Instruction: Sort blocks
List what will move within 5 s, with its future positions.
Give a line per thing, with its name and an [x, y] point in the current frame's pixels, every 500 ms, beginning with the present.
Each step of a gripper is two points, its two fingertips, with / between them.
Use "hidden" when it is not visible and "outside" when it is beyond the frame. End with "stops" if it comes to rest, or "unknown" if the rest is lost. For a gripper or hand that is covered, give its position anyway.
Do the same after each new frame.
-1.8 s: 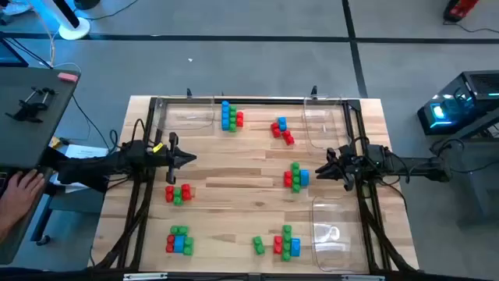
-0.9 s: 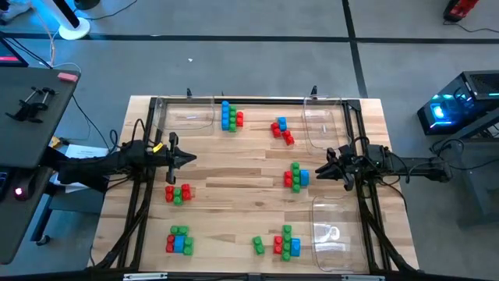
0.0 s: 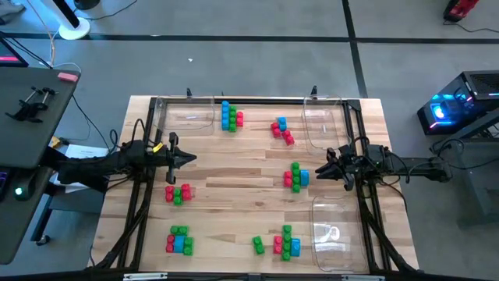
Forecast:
robot's left gripper: [197, 158]/[197, 158] [197, 158]/[197, 158] [197, 158]/[197, 158] [197, 158]/[197, 158] [197, 158]/[197, 158] [194, 156]/[194, 156] [168, 128]/[168, 128] [204, 134]/[205, 138] [203, 129]/[206, 135] stops
robot's right gripper: [315, 172]/[315, 172] [315, 172]/[315, 172] [315, 172]/[315, 172] [327, 131]/[327, 131] [324, 145]/[324, 145] [305, 176]/[305, 176] [299, 176]/[299, 176] [305, 176]/[313, 171] [309, 175]/[319, 169] [306, 172]/[317, 168] [307, 177]/[317, 174]

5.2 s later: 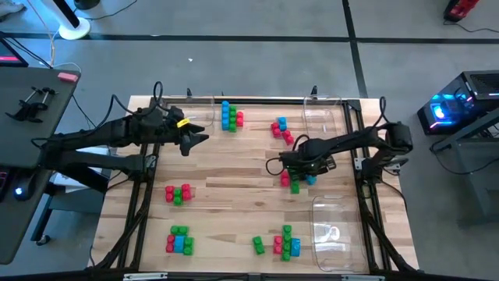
small blue block: [310, 177] [310, 178] [314, 154] [320, 123] [322, 128] [325, 132] stops
robot's left gripper: [205, 130]/[209, 136] [205, 129]/[209, 136] [203, 111]/[202, 120] [199, 94]/[199, 100] [200, 98]/[200, 103] [201, 100]/[200, 105] [203, 106]/[201, 111] stops
robot's right gripper: [306, 177]/[317, 174] [310, 177]/[313, 175] [308, 158]/[309, 157] [330, 121]/[331, 121] [314, 114]/[325, 113] [279, 110]/[289, 109] [278, 117]/[289, 116] [280, 120]/[288, 119] [283, 124]/[286, 124] [285, 123]/[286, 123] [288, 104]/[288, 103]

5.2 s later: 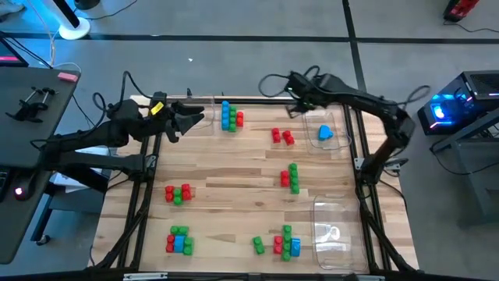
small blue block: hidden [323, 126] [326, 141] stops
long blue block: [225, 116] [225, 116] [225, 116] [225, 116] [225, 116] [225, 116] [225, 116] [226, 117] [231, 124] [237, 131] [237, 130]
robot's left gripper: [205, 109]/[205, 115] [208, 109]/[209, 116] [208, 108]/[208, 114] [210, 108]/[210, 115] [212, 104]/[215, 109] [222, 106]/[224, 109] [222, 110]/[222, 110] [224, 110]/[224, 110] [229, 128]/[229, 128] [229, 143]/[229, 143] [236, 129]/[236, 130]
robot's right gripper: [307, 105]/[308, 105] [334, 125]/[337, 124] [318, 119]/[328, 117] [284, 123]/[291, 120] [274, 133]/[280, 128] [271, 132]/[276, 127] [270, 130]/[276, 126] [270, 127]/[275, 123] [270, 127]/[275, 123] [269, 128]/[274, 123] [265, 123]/[268, 118]

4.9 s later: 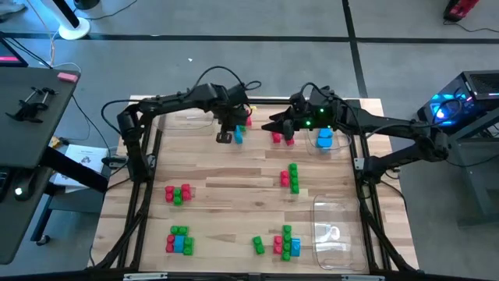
long blue block: [237, 130] [237, 130] [237, 130] [237, 130] [238, 130] hidden hidden hidden [248, 134] [240, 110] [245, 107]
robot's left gripper: [236, 130]/[235, 130] [247, 123]/[243, 134] [244, 131]/[238, 142] [244, 130]/[237, 140] [245, 131]/[236, 139] [244, 133]/[235, 141] [243, 136]/[236, 142] [243, 140]/[240, 144] [254, 137]/[251, 142] [245, 82]/[246, 88] [249, 94]/[248, 100]
robot's right gripper: [265, 124]/[269, 119] [265, 123]/[268, 117] [265, 125]/[268, 119] [265, 125]/[268, 119] [265, 125]/[268, 119] [265, 125]/[268, 119] [265, 125]/[268, 119] [265, 125]/[268, 119] [280, 108]/[276, 100] [276, 115]/[277, 107] [256, 128]/[260, 118]

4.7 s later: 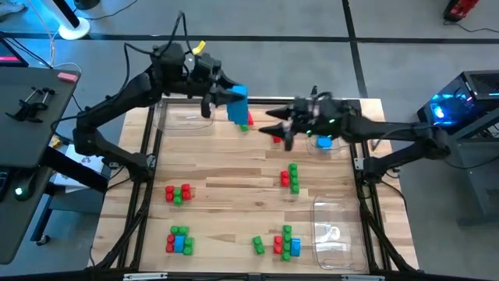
long blue block: [238, 105] [249, 109] [260, 113] [275, 112] [289, 111] [303, 109] [322, 123] [316, 128] [313, 128] stops
robot's left gripper: [246, 91]/[245, 96] [256, 97]/[255, 103] [269, 101]/[268, 107] [268, 98]/[268, 104] [247, 77]/[247, 86] [219, 110]/[218, 118] [219, 122]/[214, 126] [214, 120]/[208, 126] [217, 153]/[213, 156] [171, 232]/[174, 235] [172, 254]/[172, 254]
robot's right gripper: [261, 125]/[264, 115] [255, 127]/[258, 117] [254, 125]/[258, 115] [256, 120]/[256, 118] [267, 108]/[268, 107] [307, 119]/[308, 118] [327, 128]/[331, 129] [320, 117]/[329, 116] [283, 144]/[286, 141] [273, 152]/[274, 145] [274, 144]/[276, 137]

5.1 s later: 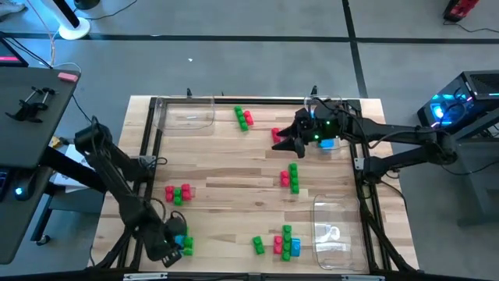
small blue block: [179, 244] [189, 237] [204, 228] [204, 228] [204, 228] [205, 228] [205, 229] hidden [242, 167] [278, 129] [316, 119]
small green block: [188, 246] [196, 245] stops
robot's left gripper: [171, 253]/[171, 253] [185, 238]/[185, 238] [192, 219]/[192, 219] [199, 235]/[199, 238] [199, 224]/[201, 237] [205, 219]/[210, 230] [200, 221]/[207, 232] [204, 218]/[207, 222] [247, 154]/[249, 158] [287, 125]/[289, 128] [323, 110]/[326, 114]
robot's right gripper: [274, 142]/[276, 135] [275, 141]/[276, 134] [275, 143]/[276, 135] [275, 149]/[275, 142] [278, 180]/[274, 171] [280, 188]/[279, 178] [282, 194]/[281, 183] [284, 196]/[282, 185] [286, 185]/[283, 175] [293, 141]/[292, 129] [291, 117]/[293, 108]

